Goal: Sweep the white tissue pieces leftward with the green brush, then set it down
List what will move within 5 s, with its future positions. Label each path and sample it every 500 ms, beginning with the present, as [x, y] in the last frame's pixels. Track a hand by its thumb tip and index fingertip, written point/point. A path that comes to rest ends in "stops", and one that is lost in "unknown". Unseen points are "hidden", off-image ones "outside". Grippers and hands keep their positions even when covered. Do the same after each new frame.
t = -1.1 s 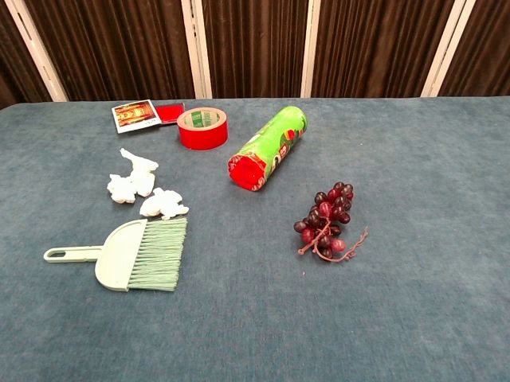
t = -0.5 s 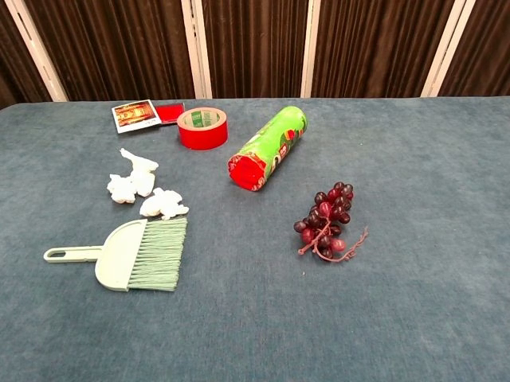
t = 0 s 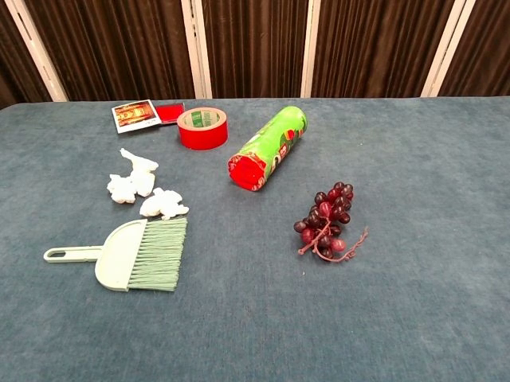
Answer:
green hand brush: [129, 255] [129, 255] [129, 255] [129, 253] [135, 238] [194, 182] [188, 196] [73, 167] [83, 139] [126, 171] [37, 166]
long crumpled white tissue: [140, 172] [140, 172] [140, 172] [140, 172] [140, 172] [140, 172] [140, 172] [131, 173] [126, 164] stops
crumpled white tissue: [121, 189] [121, 189] [121, 189] [121, 189] [121, 189] [121, 189] [121, 189] hidden [94, 181] [94, 181] [70, 183]
crumpled white tissue: [163, 204] [163, 204] [163, 204] [164, 203] [170, 197] [178, 201] [176, 200] [139, 190] [123, 192] [120, 192] [81, 184]
robot hand with orange fingertips: outside [54, 246]/[66, 224] [77, 258]/[86, 239] [85, 264]/[91, 243] [90, 231]/[96, 213] [151, 169]/[157, 154] [151, 182]/[156, 169] [31, 156]/[37, 143] [40, 128]/[45, 113] [85, 158]/[91, 144] outside

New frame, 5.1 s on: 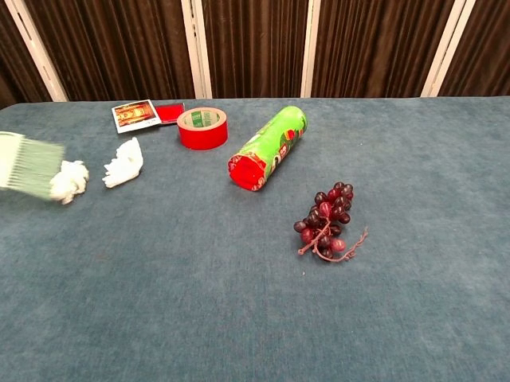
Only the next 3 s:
green hand brush: [12, 162] [25, 125] [116, 138] [84, 159] [1, 129] [50, 167] [102, 237]
long crumpled white tissue: [124, 165] [124, 165] [123, 165] [112, 167] [76, 169] stops
crumpled white tissue: [71, 181] [10, 245] [10, 255] stops
robot hand with orange fingertips: outside outside [79, 133]/[80, 121] [63, 161]/[65, 149] outside [29, 204]/[40, 183] [11, 203]/[39, 161]

